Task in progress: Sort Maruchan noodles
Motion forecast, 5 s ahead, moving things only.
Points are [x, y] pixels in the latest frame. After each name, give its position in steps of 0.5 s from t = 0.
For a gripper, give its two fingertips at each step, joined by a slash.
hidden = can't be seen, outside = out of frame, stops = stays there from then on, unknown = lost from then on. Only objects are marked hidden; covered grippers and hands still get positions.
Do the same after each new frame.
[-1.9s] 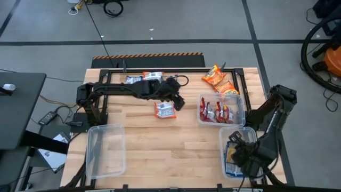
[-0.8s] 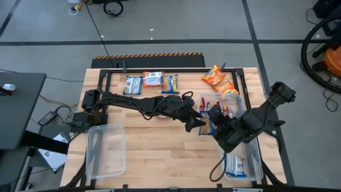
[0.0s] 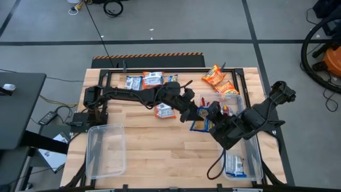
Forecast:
blue and yellow snack bag: [201, 119] [199, 117] [203, 107] [201, 102] [199, 101] [199, 103] [218, 125] [237, 147] [239, 149] [236, 146] [234, 144]
robot's left gripper: [203, 114]/[202, 120] [202, 110]/[202, 112] [201, 103]/[201, 104] [202, 100]/[202, 101] [200, 97]/[200, 100] [189, 84]/[189, 93] [162, 78]/[164, 85] [164, 80]/[167, 88] stops
robot's right gripper: [207, 116]/[207, 116] [206, 119]/[205, 116] [212, 102]/[214, 91] [205, 108]/[206, 98] [204, 101]/[204, 97] [205, 99]/[206, 99] [233, 129]/[233, 128] [245, 148]/[245, 148] [239, 149]/[239, 149] [237, 151]/[237, 149] [238, 141]/[238, 136]

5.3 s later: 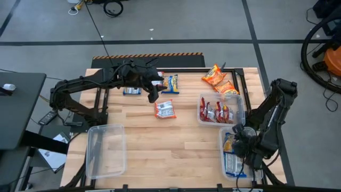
blue and yellow snack bag: [234, 144] [236, 143] [236, 144] [238, 141] [237, 144] [235, 143] [234, 142] [234, 143] [237, 146] [235, 152] [234, 153]
blue and yellow snack bag: [234, 165] [234, 163] [234, 163] [234, 163] [234, 163] [231, 161] [229, 159] [227, 158] [232, 160] [232, 166] [231, 166]
robot's right gripper: [237, 143]/[235, 138] [238, 141]/[236, 137] [237, 143]/[237, 143] [233, 162]/[233, 162] [236, 141]/[234, 139] [244, 142]/[239, 138] [242, 140]/[238, 136] [238, 137]/[235, 132] [244, 142]/[244, 142] [236, 163]/[236, 163] [233, 166]/[231, 161]

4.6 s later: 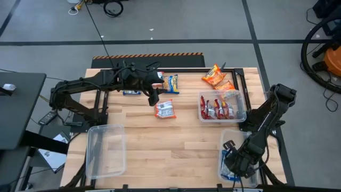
blue and yellow snack bag: [234, 153] [234, 153] [234, 151] [233, 149] [233, 149] [232, 140] stops
blue and yellow snack bag: [231, 167] [231, 166] [231, 166] [231, 166] [231, 166] [232, 158] [232, 158] [232, 158] stops
clear plastic bin: [238, 158] [238, 158] [238, 158] [238, 158] [238, 158] [239, 149] stops
robot's right gripper: [234, 164]/[234, 164] [235, 166]/[231, 160] [238, 145]/[237, 137] [240, 147]/[242, 141] [240, 143]/[240, 142] [237, 135]/[237, 135] [241, 149]/[240, 143] [236, 169]/[232, 165] [234, 167]/[230, 163] [234, 165]/[230, 162] [233, 164]/[233, 164]

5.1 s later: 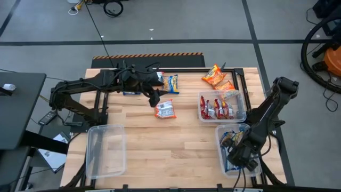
blue and yellow snack bag: [234, 159] [234, 148] [224, 135] [214, 128] [205, 124] [198, 109] [196, 98] [202, 103] [208, 109] [221, 128] [229, 141]
robot's left gripper: [164, 84]/[167, 92] [178, 96]/[179, 104] [198, 103]/[198, 115] [205, 111]/[202, 124] [204, 120]/[201, 126] [193, 97]/[193, 101] [189, 90]/[190, 93] [189, 88]/[190, 91] [181, 80]/[183, 92] [160, 75]/[165, 86] [163, 80]/[168, 90]
robot's right gripper: [235, 161]/[235, 161] [236, 154]/[236, 154] [225, 134]/[225, 134] [215, 123]/[215, 123] [206, 115]/[206, 115] [207, 96]/[205, 88] [193, 96]/[195, 84] [191, 89]/[191, 88] [194, 90]/[194, 90] [223, 127]/[222, 127] [233, 145]/[233, 144]

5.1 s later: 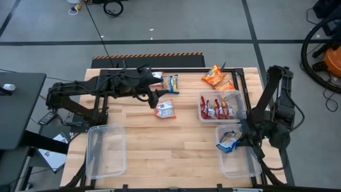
blue and yellow snack bag: [230, 142] [237, 145] [235, 143] [233, 142] stops
robot's left gripper: [163, 81]/[168, 90] [162, 79]/[168, 89] [162, 78]/[168, 88] [162, 78]/[168, 88] [161, 77]/[167, 87] [161, 77]/[167, 86] [162, 78]/[167, 88] [163, 82]/[169, 92] [163, 84]/[170, 91] [164, 90]/[165, 99] [165, 87]/[166, 96]
robot's right gripper: [235, 146]/[235, 145] [236, 146]/[236, 146] [232, 148]/[232, 147] [229, 143]/[229, 142] [231, 141]/[231, 138] [232, 134]/[232, 134] [231, 133]/[231, 131] [233, 132]/[233, 129] [223, 121]/[223, 117] [210, 102]/[213, 95] [208, 95]/[211, 88]

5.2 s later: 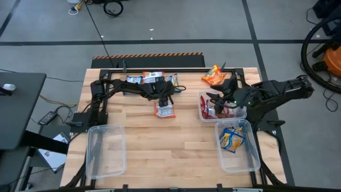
blue and yellow snack bag: [171, 84] [175, 84] [179, 85] [179, 90] [177, 97] [175, 104] [173, 107] [178, 108] [210, 126] [236, 145] [233, 146]
robot's left gripper: [165, 86]/[167, 94] [167, 87]/[167, 89] [173, 79]/[174, 79] [173, 84]/[173, 84] [173, 96]/[173, 96] [174, 105]/[174, 106] [175, 105]/[175, 106] [173, 98]/[174, 104] [143, 78]/[146, 86] [146, 82]/[151, 91] [150, 91]/[154, 99]
robot's right gripper: [206, 93]/[210, 87] [203, 91]/[207, 85] [194, 88]/[198, 80] [178, 94]/[182, 83] [175, 98]/[177, 88] [177, 106]/[176, 97] [179, 105]/[178, 102] [179, 103]/[179, 103] [220, 125]/[220, 125] [241, 146]/[241, 146] [231, 144]/[231, 143]

